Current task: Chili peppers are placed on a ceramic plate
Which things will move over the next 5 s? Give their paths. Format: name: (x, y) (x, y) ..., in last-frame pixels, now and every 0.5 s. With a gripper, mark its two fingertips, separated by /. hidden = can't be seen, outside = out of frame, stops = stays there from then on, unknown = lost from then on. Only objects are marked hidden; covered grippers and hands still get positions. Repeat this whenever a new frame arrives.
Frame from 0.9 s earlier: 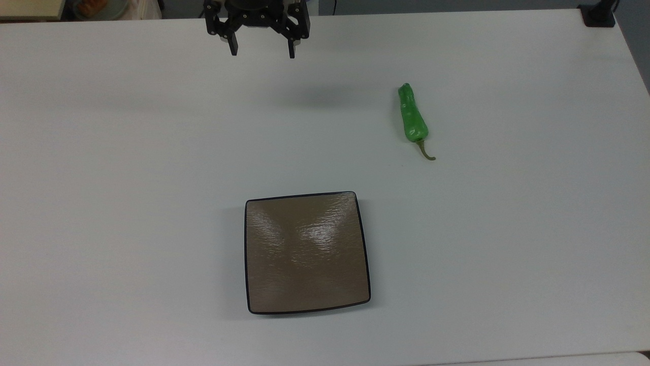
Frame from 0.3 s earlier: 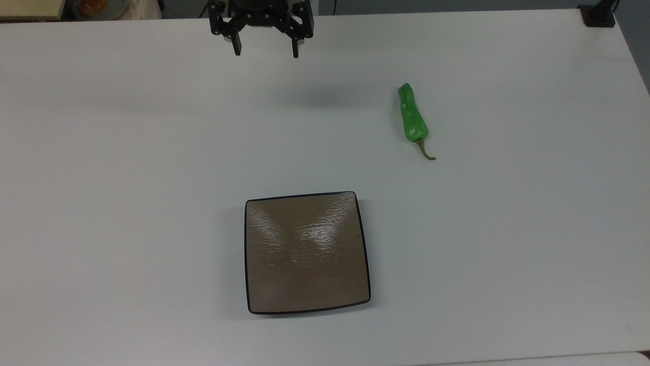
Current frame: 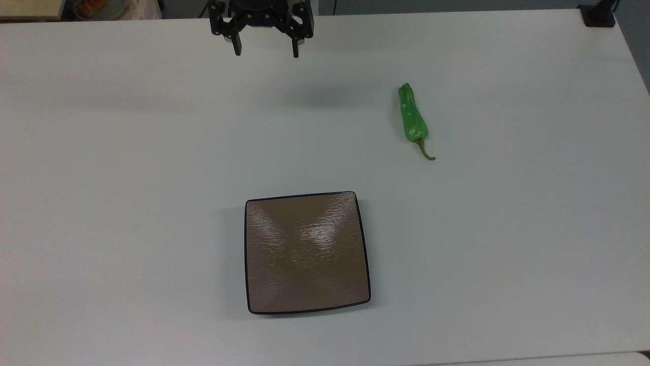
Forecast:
green chili pepper: (413, 118) (413, 118) (413, 118) (413, 118) (413, 118) (413, 118) (414, 118) (418, 121) (391, 126) (338, 155) (313, 198)
gripper: (242, 53)/(294, 55) (242, 52)/(294, 54) (294, 61)/(344, 56) (346, 89)/(392, 79) (383, 102)/(425, 90) (394, 113)/(433, 100) (403, 115)/(424, 109) (408, 118)/(423, 113) (383, 120)/(400, 116) (324, 143)/(342, 141) (303, 196)/(322, 195)

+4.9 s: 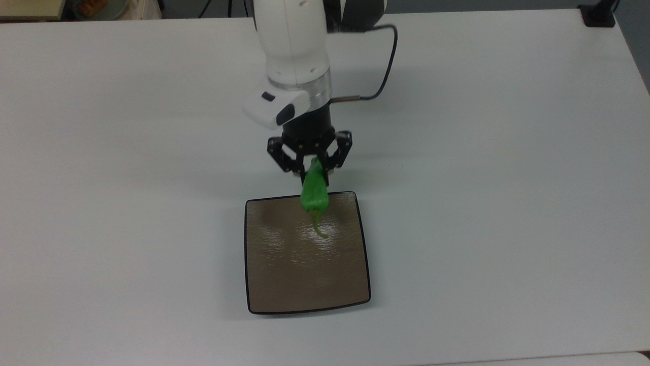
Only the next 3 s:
green chili pepper: (315, 190) (305, 223) (299, 246) stops
gripper: (307, 184)/(326, 183) (296, 224)/(321, 224) (283, 223)/(333, 223) (287, 182)/(336, 180) (263, 116)/(311, 114) (249, 67)/(300, 65) (248, 50)/(299, 48)

